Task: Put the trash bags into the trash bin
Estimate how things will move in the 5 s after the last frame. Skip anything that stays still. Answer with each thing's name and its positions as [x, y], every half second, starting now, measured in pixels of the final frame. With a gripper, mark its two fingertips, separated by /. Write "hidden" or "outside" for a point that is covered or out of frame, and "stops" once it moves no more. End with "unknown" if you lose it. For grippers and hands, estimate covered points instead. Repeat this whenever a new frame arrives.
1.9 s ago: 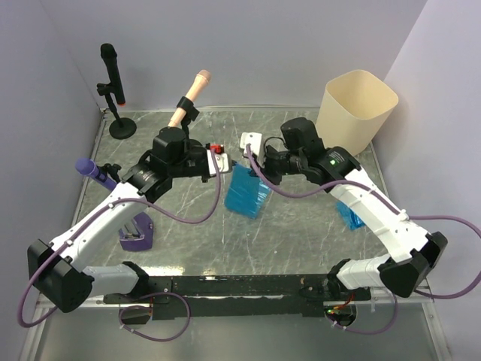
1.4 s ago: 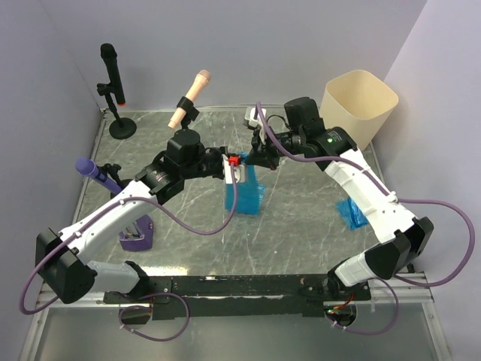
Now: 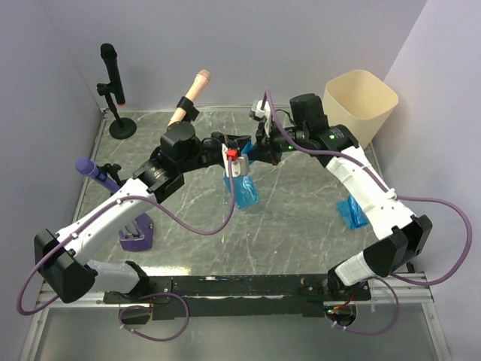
robot's left gripper: [250, 137]/[250, 137] [249, 144]/[249, 144] [248, 146]/[248, 146] [244, 144]/[244, 144] [240, 141]/[240, 141] [233, 141]/[238, 161] [234, 136]/[238, 156] [233, 142]/[234, 160] [240, 152]/[240, 152] [236, 148]/[236, 148] [237, 145]/[237, 146]
robot's right gripper: [247, 157]/[247, 157] [247, 148]/[247, 148] [245, 141]/[245, 141] [247, 134]/[247, 134] [248, 147]/[248, 147] [245, 140]/[245, 140] [245, 142]/[245, 142] [247, 149]/[247, 149] [240, 145]/[240, 145] [254, 143]/[256, 139] [243, 157]/[244, 149]

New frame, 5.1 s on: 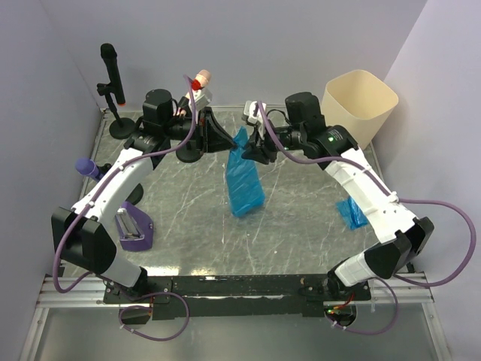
blue plastic trash bag: [243, 177] [243, 177] [244, 174] [245, 173] [245, 174] [251, 167] [247, 170] [245, 173] [249, 168] [249, 171] [250, 172]
robot's right gripper: [241, 156]/[243, 149] [233, 153]/[234, 146] [238, 151]/[238, 151] [243, 153]/[243, 153] [237, 149]/[237, 149] [252, 145]/[252, 145] [244, 146]/[244, 146] [251, 139]/[251, 139] [251, 141]/[252, 138] [248, 139]/[250, 132] [246, 147]/[247, 139]

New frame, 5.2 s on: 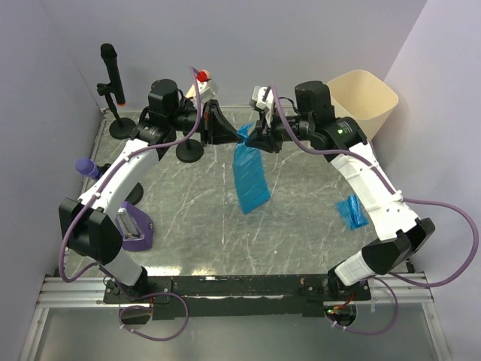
robot's left gripper: [243, 139]/[243, 139] [243, 140]/[243, 140] [241, 139]/[241, 139] [241, 140]/[241, 140] [240, 140]/[240, 140] [240, 134]/[240, 141] [253, 141]/[253, 141] [241, 137]/[241, 137] [242, 134]/[242, 134] [243, 134]/[243, 134] [242, 134]/[240, 142]
robot's right gripper: [245, 143]/[246, 140] [252, 141]/[252, 141] [257, 145]/[258, 139] [245, 143]/[245, 140] [251, 145]/[251, 145] [265, 147]/[265, 147] [256, 144]/[256, 144] [265, 143]/[265, 143] [254, 153]/[256, 143] [248, 141]/[249, 138] [245, 142]/[245, 142]

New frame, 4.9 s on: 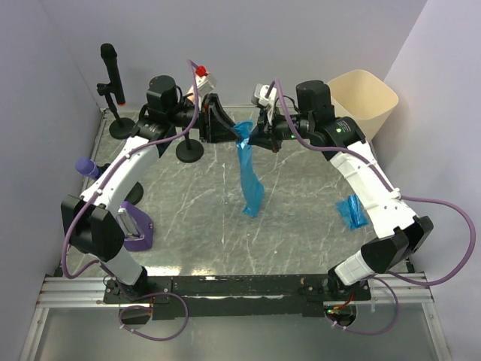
blue plastic trash bag: [250, 168] [250, 166] [253, 167] [253, 165] [254, 156] [263, 159] [263, 159] [262, 157] [253, 164] [250, 162] [247, 160]
robot's left gripper: [243, 134]/[242, 138] [239, 136]/[236, 144] [245, 138]/[243, 143] [240, 136]/[240, 136] [232, 133]/[232, 133] [229, 123]/[229, 132] [260, 130]/[262, 138] [245, 135]/[245, 135] [243, 134]/[243, 134] [242, 135]/[242, 135] [236, 141]/[236, 141]
robot's right gripper: [245, 141]/[245, 141] [250, 145]/[250, 145] [245, 140]/[245, 140] [256, 134]/[256, 134] [270, 137]/[270, 137] [282, 135]/[282, 135] [281, 135]/[281, 135] [293, 129]/[293, 129] [269, 142]/[270, 137] [242, 144]/[255, 125] [255, 123]/[255, 123]

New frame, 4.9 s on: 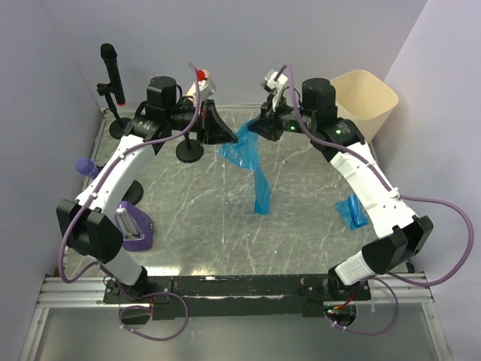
blue plastic trash bag: [247, 159] [246, 165] [249, 169] [251, 166] [250, 167] [250, 172] stops
robot's left gripper: [238, 140]/[238, 140] [235, 136]/[235, 143] [247, 135]/[246, 144] [246, 142]/[246, 142] [245, 135]/[245, 135] [245, 136]/[245, 136] [245, 134]/[245, 134] [242, 132]/[242, 132] [238, 128]/[238, 128] stops
robot's right gripper: [248, 127]/[249, 125] [254, 139]/[254, 139] [254, 145]/[254, 145] [275, 125]/[282, 116] [252, 161]/[255, 146] [241, 157]/[243, 144] [236, 151]/[238, 140] [241, 147]/[241, 147] [242, 153]/[243, 139] [232, 149]/[232, 134] [224, 143]/[225, 136]

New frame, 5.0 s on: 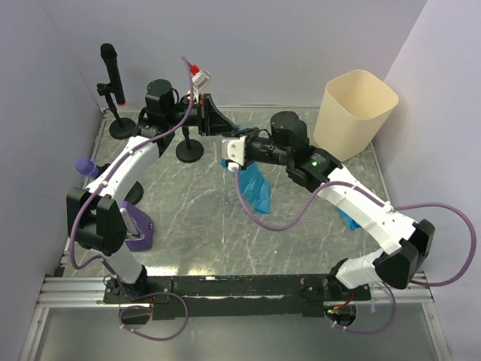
blue plastic trash bag: [250, 174] [249, 172] [249, 172] [249, 171] [243, 167] [243, 168] [241, 158] [239, 144] [251, 170] [247, 167] [249, 174]
robot's left gripper: [238, 130]/[238, 130] [239, 130]/[239, 130] [240, 131]/[240, 131] [239, 132]/[239, 132] [233, 129]/[233, 129] [235, 125]/[235, 125] [236, 122]/[236, 122] [240, 114]/[240, 114] [227, 127]/[227, 129] [244, 140]/[244, 151] [247, 146]/[247, 147]
robot's right gripper: [222, 145]/[222, 135] [235, 145]/[235, 136] [233, 142]/[233, 136] [233, 143]/[233, 143] [242, 149]/[242, 149] [229, 145]/[231, 140] [226, 143]/[235, 124] [229, 121]/[232, 118] [241, 140]/[241, 140] [240, 146]/[240, 145] [244, 147]/[245, 145]

